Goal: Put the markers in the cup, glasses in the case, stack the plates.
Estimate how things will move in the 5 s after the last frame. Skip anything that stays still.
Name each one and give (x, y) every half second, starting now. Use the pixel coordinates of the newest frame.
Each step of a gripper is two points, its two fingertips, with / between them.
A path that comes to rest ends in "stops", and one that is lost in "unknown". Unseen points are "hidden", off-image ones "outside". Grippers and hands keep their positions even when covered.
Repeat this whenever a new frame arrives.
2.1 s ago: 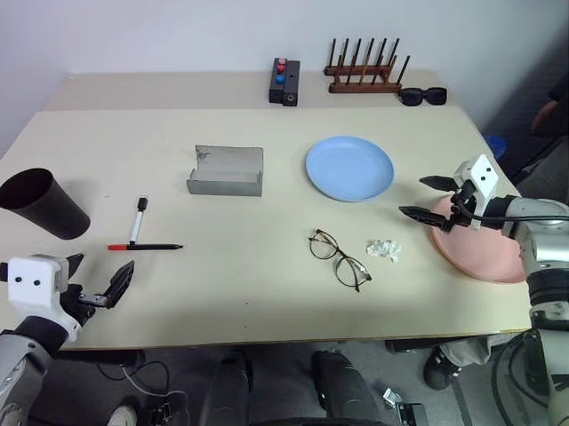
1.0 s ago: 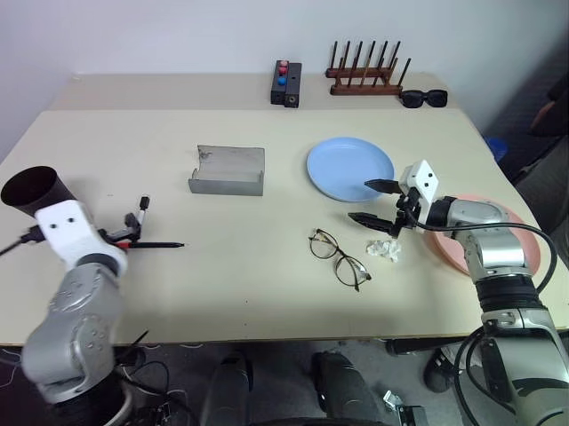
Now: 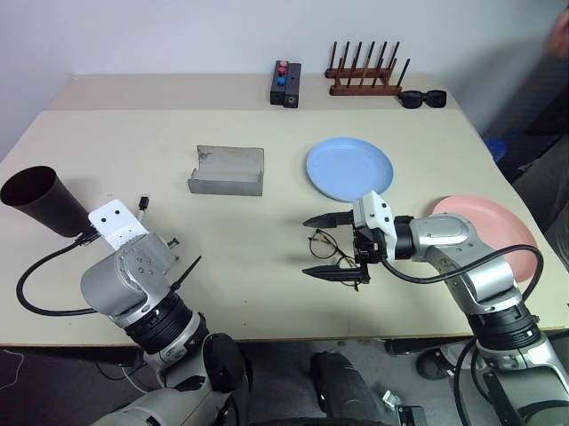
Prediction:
black pen with red cap: hidden hidden (32, 130) hidden hidden hidden hidden (45, 194) stops
white marker with black cap: (138, 222) (145, 215) (145, 215) (145, 215) (145, 215) (145, 215) (145, 215) (145, 215) (145, 215) (145, 215) (126, 179)
left gripper: (140, 248)/(145, 244) (123, 227)/(128, 225) (37, 145)/(44, 143) (13, 154)/(19, 151) (16, 164)/(22, 160) (26, 174)/(32, 170) (16, 167)/(48, 147) (26, 125)/(87, 106) (111, 202)/(153, 192) (134, 219)/(152, 216) (123, 184)/(130, 182)
right gripper: (302, 224)/(301, 271) (303, 223)/(300, 267) (286, 168)/(269, 208) (273, 162)/(249, 195) (267, 167)/(240, 197) (267, 165)/(239, 196) (267, 165)/(240, 196) (275, 163)/(250, 197) (293, 180)/(276, 220) (293, 198)/(281, 240) (293, 197)/(281, 239)

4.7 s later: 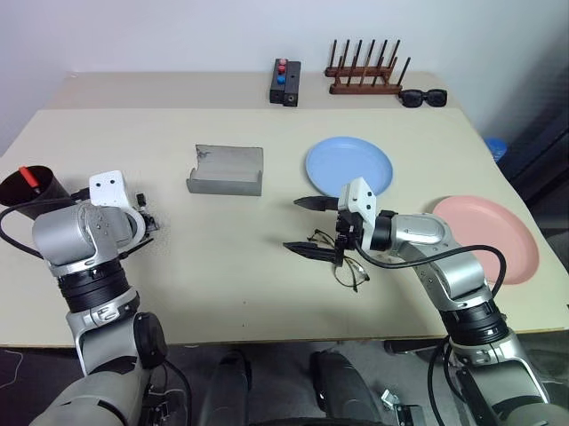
white marker with black cap: (145, 215) (114, 154) hidden hidden hidden hidden (22, 171) hidden hidden hidden hidden
left gripper: (140, 219)/(148, 218) (111, 160)/(118, 158) (52, 166)/(58, 164) (5, 174)/(12, 171) (2, 181)/(22, 163) (2, 182)/(21, 164) (1, 185)/(12, 151) (31, 184)/(59, 146) (17, 184)/(40, 147) (3, 185)/(21, 147) (13, 182)/(32, 145)
right gripper: (293, 201)/(283, 244) (293, 194)/(279, 235) (269, 178)/(252, 220) (250, 166)/(229, 209) (250, 168)/(229, 210) (250, 168)/(230, 210) (252, 173)/(231, 216) (253, 176)/(234, 217) stops

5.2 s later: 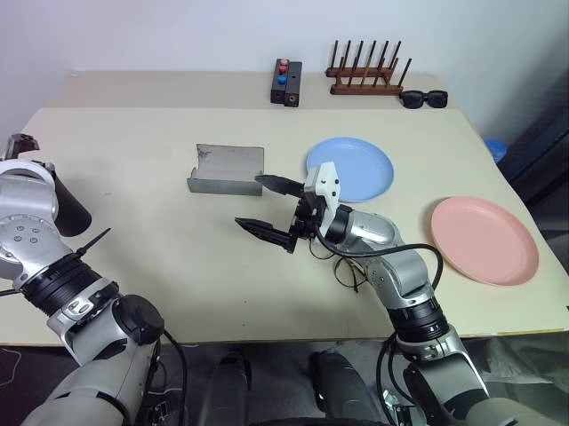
left gripper: (20, 182)/(37, 146) (30, 170)/(39, 156) (33, 171)/(42, 158) (36, 172)/(44, 160) (35, 171)/(39, 167) (22, 169)/(26, 165) (0, 170)/(0, 167) (5, 178)/(12, 175) (0, 178)/(21, 162) (35, 160)/(62, 143) (179, 168)/(211, 184)
right gripper: (254, 178)/(235, 218) (254, 178)/(235, 218) (254, 178)/(235, 219) (254, 178)/(235, 219) (255, 178)/(236, 219) (256, 179)/(237, 219) (259, 185)/(243, 224) (259, 184)/(243, 223) (258, 182)/(241, 221) (261, 182)/(244, 222) (281, 185)/(268, 228)

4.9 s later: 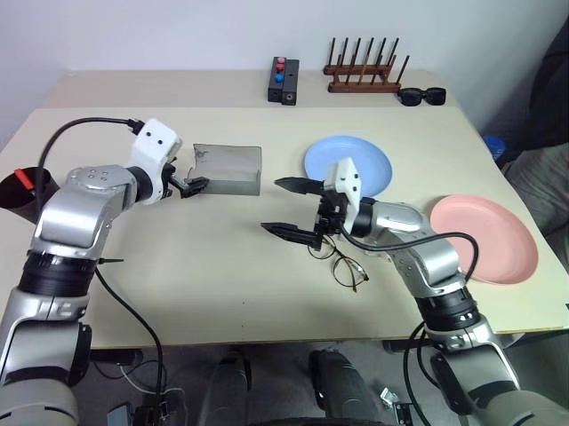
gray glasses case: (227, 171) (227, 171) (229, 193) (232, 228) (231, 240) stops
round-framed eyeglasses: (340, 259) (340, 259) (340, 259) (340, 259) (340, 259) (340, 259) (343, 255) (348, 248) (353, 232) (278, 213) (242, 229)
left gripper: (174, 166)/(209, 180) (199, 176)/(222, 200) (210, 207)/(221, 222) (214, 246)/(219, 259) (215, 235)/(219, 257) (217, 240)/(224, 270) (227, 256)/(236, 287) (237, 259)/(247, 290) (239, 255)/(249, 287) (184, 244)/(199, 271) (157, 250)/(175, 274)
right gripper: (274, 182)/(260, 225) (309, 200)/(297, 243) (316, 206)/(304, 250) (315, 212)/(305, 257) (325, 216)/(312, 257) (343, 226)/(326, 260) (355, 232)/(339, 260) (358, 233)/(341, 248) (354, 228)/(346, 234) (276, 212)/(275, 217) (240, 221)/(240, 231)

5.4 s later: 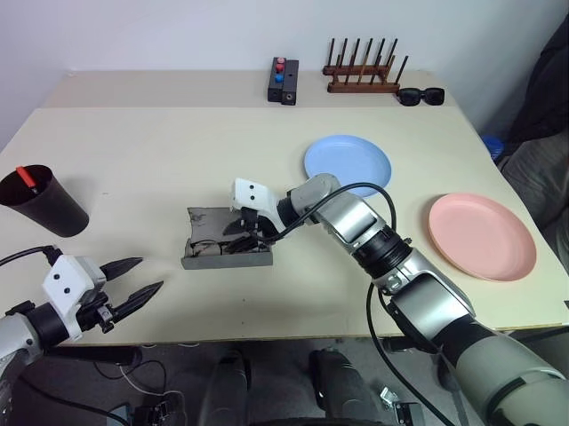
black pen with red cap: (43, 194) (43, 194) (43, 194) (43, 194) (43, 194) (43, 194) (47, 193) (53, 191) (56, 191) stops
gray glasses case: (230, 238) (230, 238) (230, 239) (231, 244) (231, 250) (230, 251) (232, 251) (235, 250) stops
blue plate: (349, 169) (349, 169) (349, 169) (349, 169) (349, 169) (349, 169) (367, 165) (475, 178) (500, 201) (499, 226) (499, 241)
crumpled white paper: hidden hidden hidden hidden (384, 243) (384, 243) (386, 243) (391, 245) (395, 245) (399, 245) (405, 241)
left gripper: (143, 259)/(164, 281) (168, 237)/(182, 254) (197, 215)/(203, 223) (218, 211)/(220, 214) (224, 239)/(226, 242) (225, 248)/(227, 252) (236, 235)/(238, 238) (282, 224)/(285, 228) (297, 225)/(300, 229) (303, 228)/(305, 232) (306, 231)/(309, 234)
right gripper: (223, 233)/(224, 249) (251, 219)/(248, 249) (286, 218)/(282, 250) (310, 218)/(305, 251) (328, 197)/(318, 225) (342, 186)/(332, 206) (360, 188)/(355, 199) (450, 206)/(444, 214) (446, 220)/(441, 227) (414, 232)/(411, 237) (397, 235)/(396, 240)

